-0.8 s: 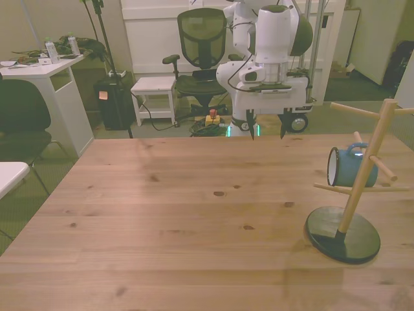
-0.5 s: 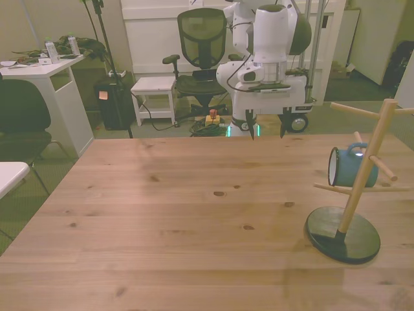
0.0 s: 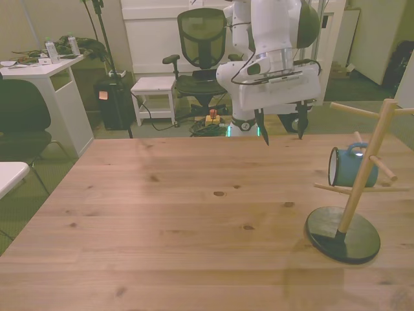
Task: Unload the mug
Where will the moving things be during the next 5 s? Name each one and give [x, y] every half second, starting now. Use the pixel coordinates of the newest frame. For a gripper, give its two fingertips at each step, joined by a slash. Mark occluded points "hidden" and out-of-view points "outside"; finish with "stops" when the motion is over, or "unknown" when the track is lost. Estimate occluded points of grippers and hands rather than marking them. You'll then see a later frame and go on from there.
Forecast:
gripper: [268, 140]/[297, 134] [294, 158]/[325, 147] [316, 165]/[343, 150] [324, 166]/[350, 148] [331, 169]/[355, 150] [351, 167]/[373, 147] [342, 172]/[365, 151] [342, 163]/[358, 148] [345, 159]/[352, 153] [347, 156]/[347, 156] [349, 153]/[350, 152]

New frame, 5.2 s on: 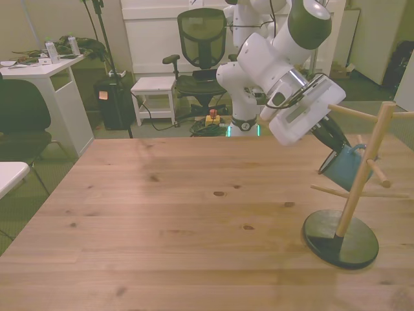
blue enamel mug: [345, 167] [340, 159] [340, 155] [342, 143] [362, 137] [322, 133] [268, 139] [228, 155] [201, 174] [198, 185] [198, 194]
gripper: [347, 151]/[348, 151] [342, 143]/[343, 142] [345, 137]/[345, 137] [352, 126]/[352, 126] [369, 122]/[369, 122] [327, 124]/[327, 124] [278, 132]/[279, 132] [239, 154]/[240, 154] [214, 173]/[215, 173] [214, 187]/[215, 187] [214, 190]/[215, 190]

